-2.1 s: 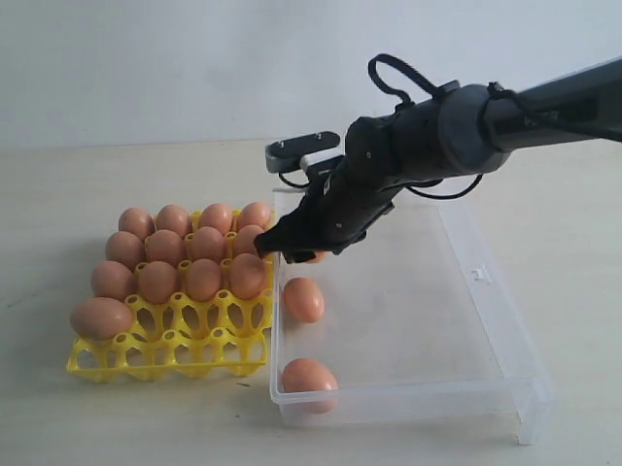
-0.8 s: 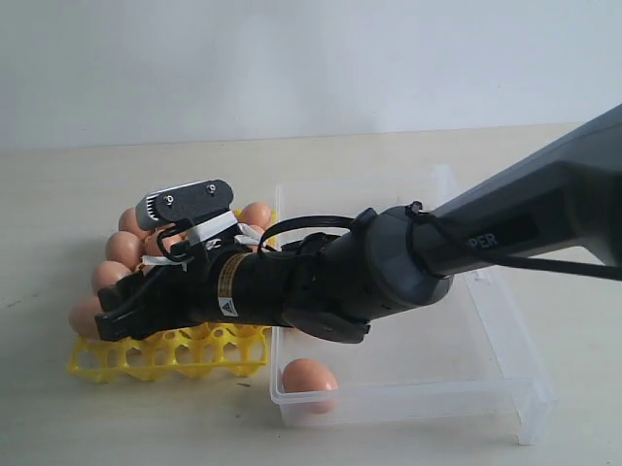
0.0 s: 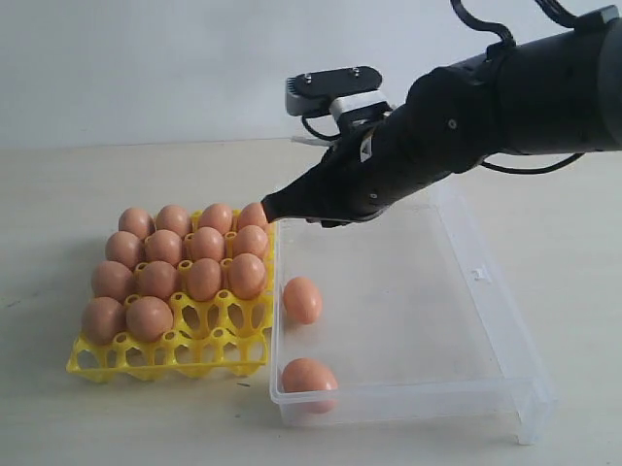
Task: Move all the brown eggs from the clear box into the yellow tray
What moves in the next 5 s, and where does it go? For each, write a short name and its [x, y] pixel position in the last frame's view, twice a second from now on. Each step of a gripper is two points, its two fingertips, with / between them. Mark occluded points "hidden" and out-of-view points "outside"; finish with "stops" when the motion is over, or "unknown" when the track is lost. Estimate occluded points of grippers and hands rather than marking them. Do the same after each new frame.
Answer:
brown egg: [303, 300] [303, 300] [303, 300] hidden [269, 207] [204, 253] [192, 283] [192, 297] [199, 316] stops
robot's right gripper: [305, 215]/[325, 210] [297, 273]/[341, 265] [289, 286]/[333, 278] [290, 306]/[327, 298] [257, 225]/[297, 210] [178, 291]/[217, 270] [171, 302]/[209, 286] [169, 313]/[215, 294] [311, 303]/[357, 277] [289, 380]/[332, 357] [281, 387]/[317, 364]

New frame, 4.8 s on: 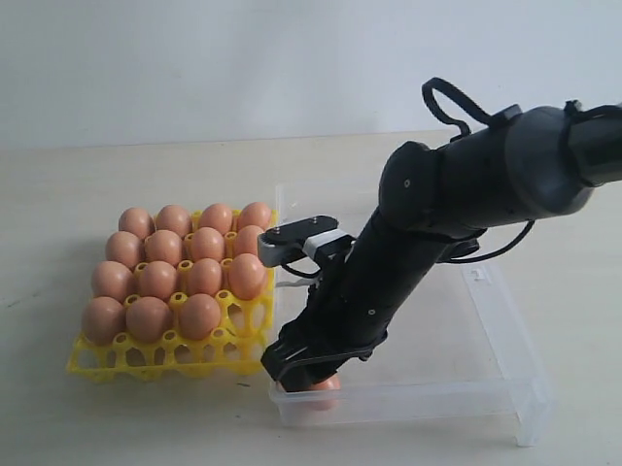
brown egg: [313, 384] hidden hidden hidden hidden hidden [244, 313] stops
robot's right gripper: [285, 390]/[325, 365] [280, 336]/[315, 311] [232, 252]/[273, 228] [208, 298]/[245, 271] [205, 305]/[244, 273] [248, 249]/[254, 244] [429, 169]/[429, 169] outside outside outside outside

